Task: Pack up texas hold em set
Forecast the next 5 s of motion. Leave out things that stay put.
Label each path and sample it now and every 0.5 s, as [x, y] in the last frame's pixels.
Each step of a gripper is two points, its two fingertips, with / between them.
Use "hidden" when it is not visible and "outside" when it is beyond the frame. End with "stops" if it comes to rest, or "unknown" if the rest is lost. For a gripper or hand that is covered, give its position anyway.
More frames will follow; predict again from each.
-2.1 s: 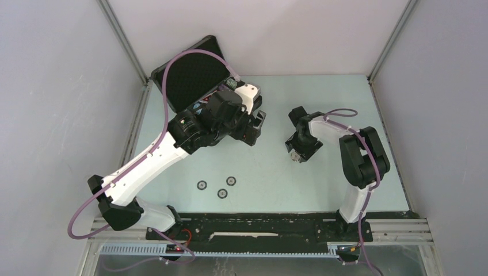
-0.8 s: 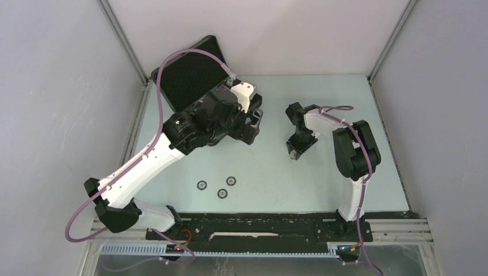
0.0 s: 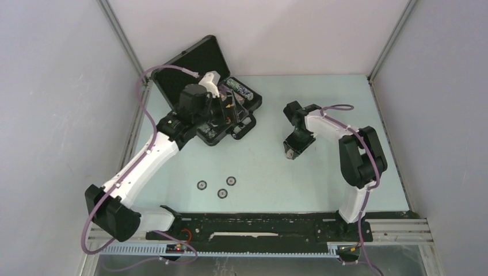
pale poker chip stack: [291, 153] [282, 146] [275, 143] [272, 143] [267, 141] [257, 133] hidden hidden hidden hidden hidden
robot's left gripper: [229, 114]/[247, 112] [256, 152]/[264, 141] [268, 151]/[273, 144] [269, 146]/[271, 144] [265, 140]/[265, 140] [258, 137]/[258, 137] [243, 129]/[243, 129] [222, 119]/[222, 119] [216, 121]/[216, 121] stops
robot's right gripper: [288, 153]/[294, 158] [278, 148]/[283, 154] [270, 144]/[275, 150] [268, 144]/[273, 150] [262, 136]/[272, 150] [277, 126]/[294, 141] [283, 103]/[303, 108] [279, 110]/[297, 108] [275, 114]/[292, 110] stops

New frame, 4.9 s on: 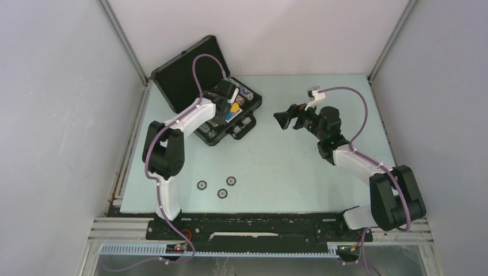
robot's left gripper: [215, 121]/[216, 122] [211, 121]/[216, 123] [207, 116]/[220, 121] [180, 90]/[202, 88] [178, 98]/[198, 95] [183, 100]/[206, 99] [184, 101]/[207, 100] [184, 102]/[207, 100] [184, 102]/[207, 101] [182, 102]/[205, 101] [179, 102]/[203, 100]
robot's right gripper: [275, 114]/[291, 109] [276, 113]/[290, 109] [278, 111]/[292, 109] [279, 108]/[294, 115] [244, 154]/[264, 158] [227, 177]/[247, 181] [228, 180]/[247, 186] [226, 176]/[243, 182] [225, 181]/[240, 185] [218, 188]/[238, 190] [229, 173]/[251, 169]

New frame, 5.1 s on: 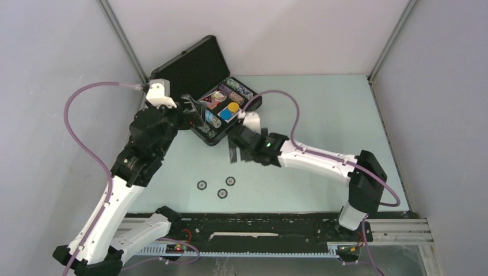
robot's left gripper: [182, 106]/[205, 104] [207, 180]/[225, 179] [213, 193]/[231, 195] [218, 193]/[229, 194] [219, 190]/[225, 191] [219, 183]/[232, 185] [214, 191]/[228, 193] [217, 191]/[229, 193] [218, 191]/[228, 192] [216, 191]/[225, 192] [214, 186]/[224, 188]
robot's right gripper: [235, 154]/[257, 150] [266, 114]/[286, 117] [272, 113]/[292, 114] [279, 115]/[299, 115] stops

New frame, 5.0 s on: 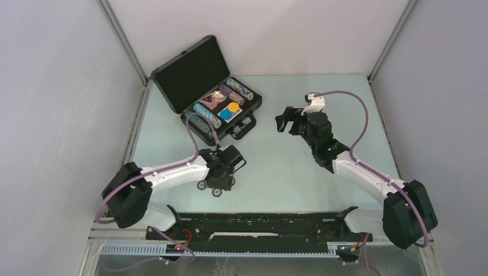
dark-rimmed poker chip: [217, 192] [217, 192] [217, 192] [217, 192] [216, 192] [215, 190] [218, 183] [225, 179] [229, 180] stops
robot's left gripper: [213, 186]/[225, 188] [210, 192]/[225, 192] [207, 195]/[221, 195] [208, 193]/[222, 193] [211, 191]/[220, 192] [211, 191]/[219, 191] [214, 182]/[222, 182] [221, 179]/[229, 180] [226, 179]/[234, 180] [224, 180]/[236, 181] [202, 179]/[217, 178]

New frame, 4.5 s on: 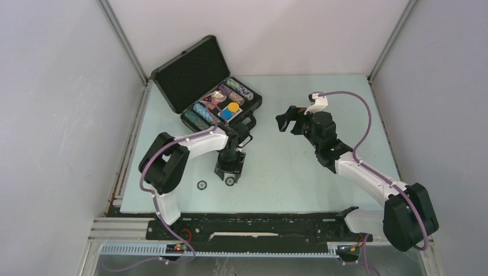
dark-rimmed poker chip: [201, 185] [201, 185] [201, 185] [201, 185] [201, 185] [201, 185] [201, 185] [203, 182] [218, 178] [227, 181] [229, 181]
robot's left gripper: [224, 180]/[236, 182] [200, 181]/[216, 180] [196, 184]/[211, 182] [196, 187]/[210, 185] [196, 187]/[209, 185] [197, 187]/[207, 185] [198, 187]/[206, 185] [200, 184]/[208, 183] [214, 179]/[222, 179] [223, 181]/[231, 182] [226, 183]/[234, 184]

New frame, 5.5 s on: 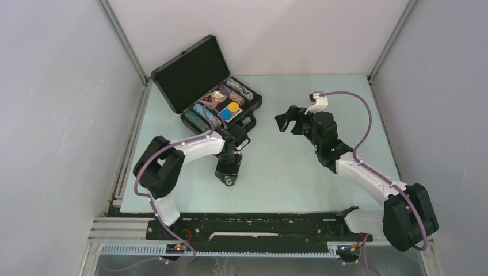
robot's left gripper: [225, 182]/[234, 183] [225, 180]/[237, 182] [207, 155]/[228, 157] [175, 136]/[198, 135] [173, 139]/[196, 140] stops
robot's right gripper: [277, 116]/[295, 117] [277, 116]/[295, 117] [277, 122]/[295, 123] [235, 150]/[254, 155] [227, 178]/[246, 186] [225, 177]/[241, 186] [225, 176]/[238, 185] [226, 177]/[238, 185] stops

